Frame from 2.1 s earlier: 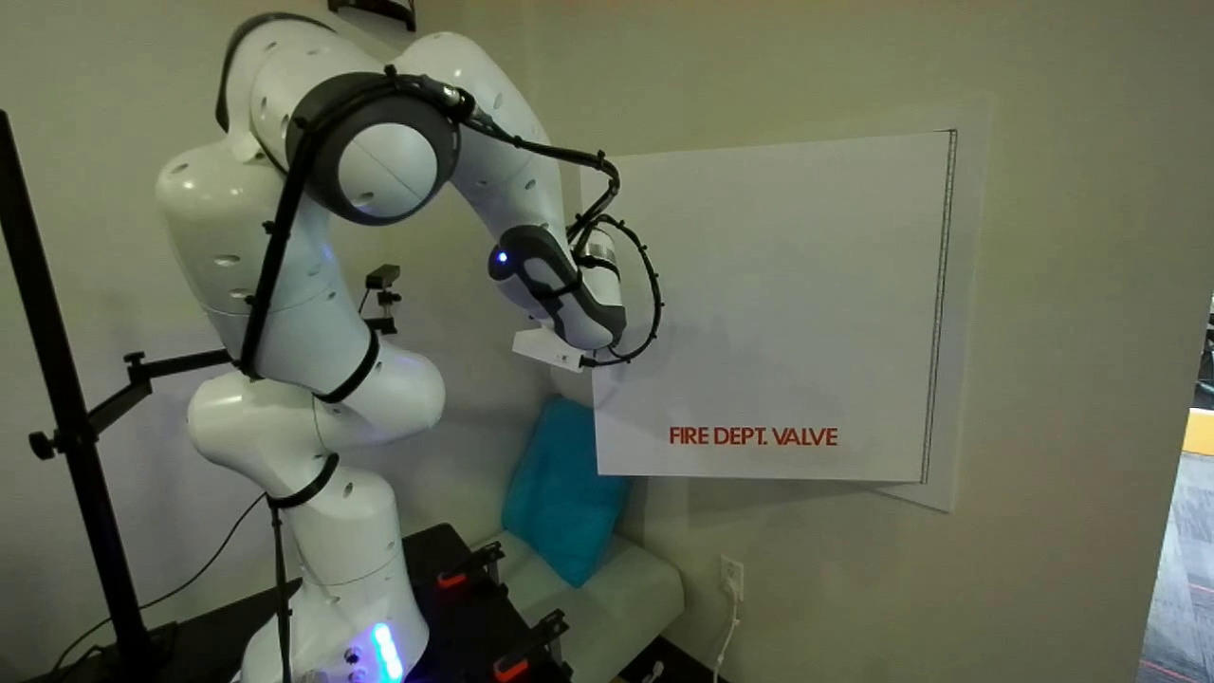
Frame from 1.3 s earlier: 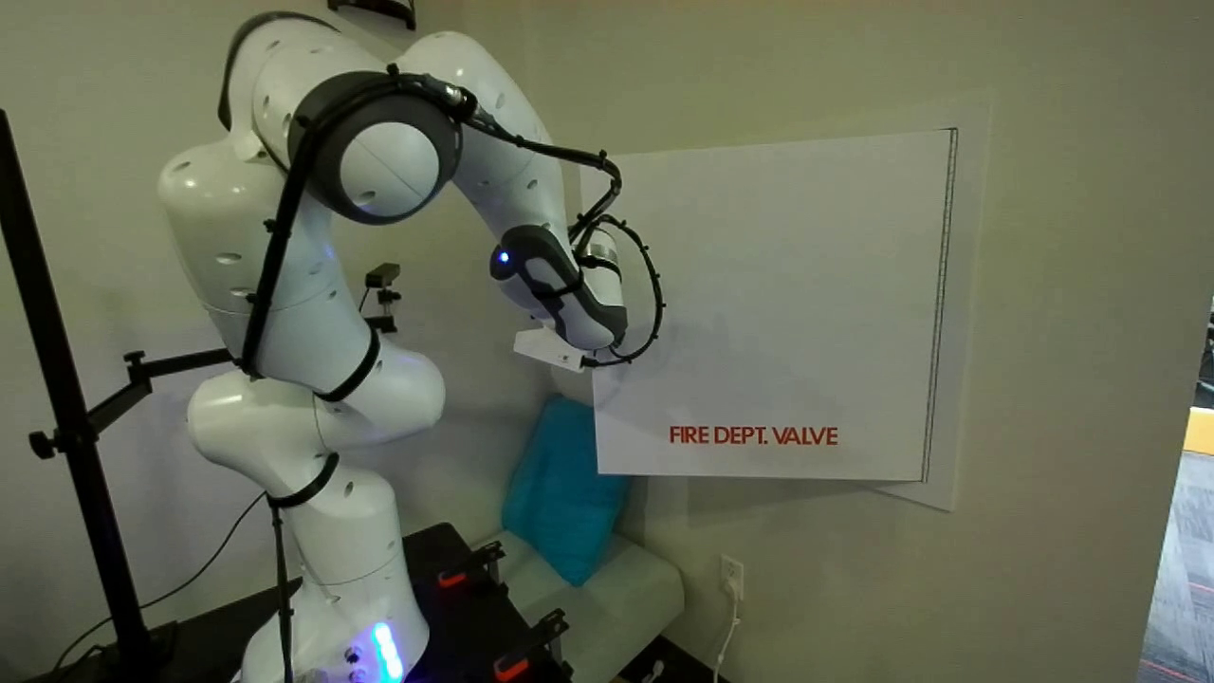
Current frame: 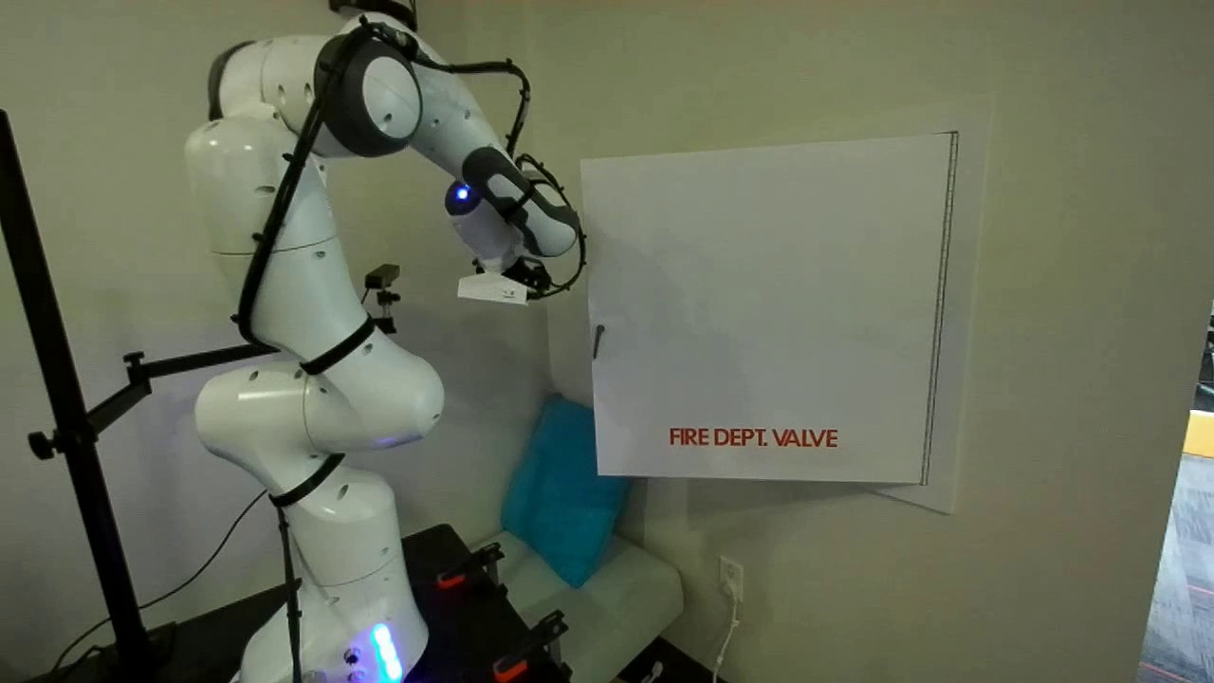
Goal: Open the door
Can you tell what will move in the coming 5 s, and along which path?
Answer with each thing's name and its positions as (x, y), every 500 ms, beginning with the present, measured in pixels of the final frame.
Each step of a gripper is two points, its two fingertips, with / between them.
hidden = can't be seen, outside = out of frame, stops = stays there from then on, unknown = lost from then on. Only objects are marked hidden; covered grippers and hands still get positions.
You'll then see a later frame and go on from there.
gripper: (538, 292)/(502, 289) (546, 334)/(511, 333) (529, 361)/(494, 362) (522, 381)/(487, 386) (541, 368)/(508, 379) (547, 367)/(516, 379) (567, 355)/(539, 375) (583, 356)/(573, 367) (597, 389)/(596, 389) (614, 402)/(613, 403) (635, 421)/(635, 421)

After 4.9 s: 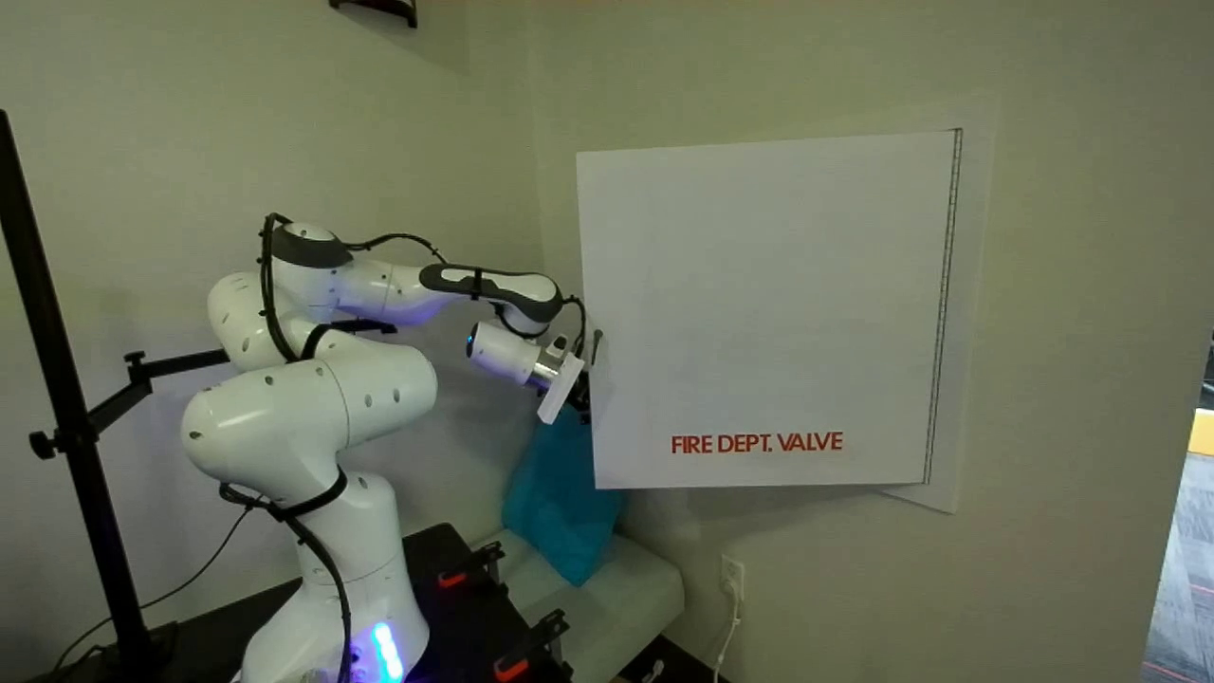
white cabinet door with red lettering: (764, 309) (763, 318) (768, 330) (783, 339) (801, 347) (799, 347) (798, 347) (797, 347) (799, 348) (817, 354) (845, 356)
gripper: (629, 415)/(629, 415) (642, 439)/(641, 439) (665, 454)/(664, 454) (682, 463)/(682, 463) (690, 434)/(690, 434) (692, 377)/(692, 378) (691, 352)/(691, 352) (688, 340)/(688, 340) (695, 336)/(695, 336) (729, 328)/(729, 329) (778, 324)/(778, 324)

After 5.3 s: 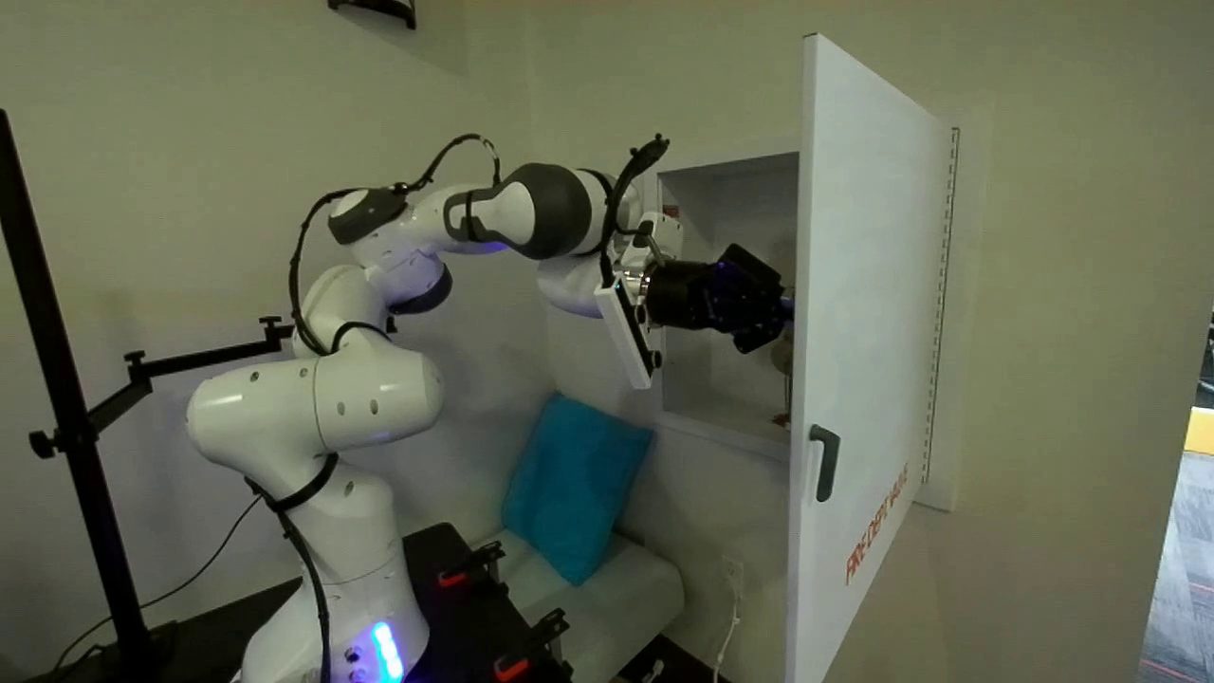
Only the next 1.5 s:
gripper: (821, 315)/(821, 315) (818, 294)/(818, 295) (767, 294)/(766, 295) (714, 305)/(714, 305)

